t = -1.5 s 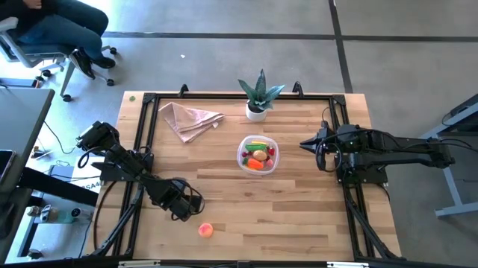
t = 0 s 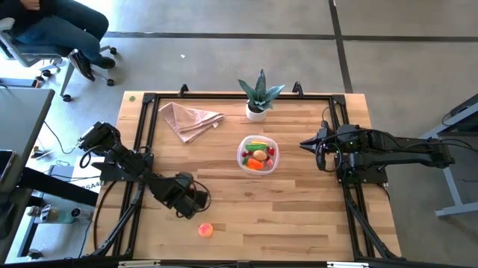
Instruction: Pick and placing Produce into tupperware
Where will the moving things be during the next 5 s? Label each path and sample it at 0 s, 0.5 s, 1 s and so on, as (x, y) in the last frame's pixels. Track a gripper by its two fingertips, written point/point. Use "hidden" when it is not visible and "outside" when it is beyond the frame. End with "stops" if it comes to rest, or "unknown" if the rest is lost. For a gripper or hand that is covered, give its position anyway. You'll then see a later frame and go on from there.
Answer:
robot's left gripper: (189, 196)/(193, 197) (215, 179)/(218, 181) (247, 149)/(249, 152) (254, 152)/(255, 155) (251, 150)/(252, 153) (248, 151)/(249, 154) (248, 151)/(249, 155) (248, 151)/(249, 155) (249, 147)/(251, 154) (225, 165)/(226, 173) (195, 202)/(196, 212)

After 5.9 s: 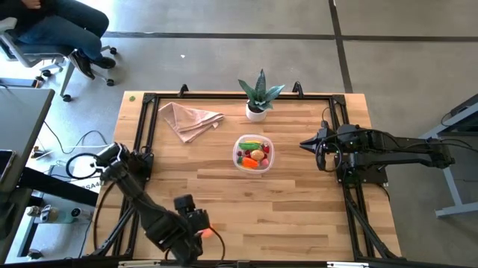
robot's left gripper: (199, 214)/(202, 232) (202, 216)/(204, 232) (204, 220)/(206, 236) (207, 222)/(208, 239) (206, 224)/(207, 241) (204, 223)/(205, 240) (203, 222)/(205, 239) (202, 222)/(205, 238) (201, 220)/(204, 235) stops

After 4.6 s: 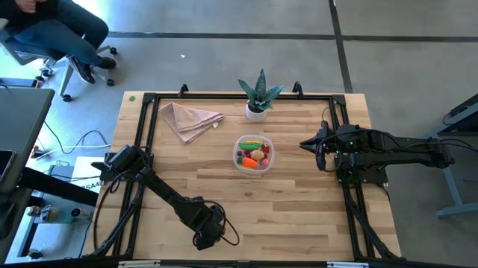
robot's left gripper: (201, 221)/(204, 233) (201, 222)/(204, 233) (203, 221)/(205, 232) (218, 206)/(220, 219) (245, 156)/(248, 168) (251, 140)/(254, 150) (247, 144)/(249, 153) (248, 142)/(249, 150) (247, 149)/(248, 157) (239, 170)/(239, 173) (205, 152)/(205, 153)

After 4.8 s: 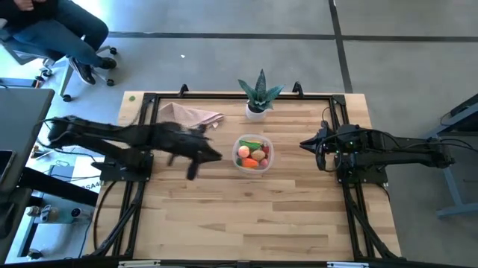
robot's left gripper: (224, 159)/(223, 161) (184, 143)/(184, 143) (176, 144)/(176, 144) (181, 148)/(181, 148) (186, 153)/(186, 153) (190, 159)/(190, 159) stops
robot's right gripper: (299, 146)/(300, 144) (299, 146)/(300, 144) (299, 146)/(300, 144) (299, 146)/(300, 144) (299, 146)/(300, 144) (299, 146)/(300, 144) (297, 139)/(297, 138) (339, 120)/(339, 118) (316, 134)/(316, 132) (302, 151)/(302, 150) (300, 148)/(300, 148)

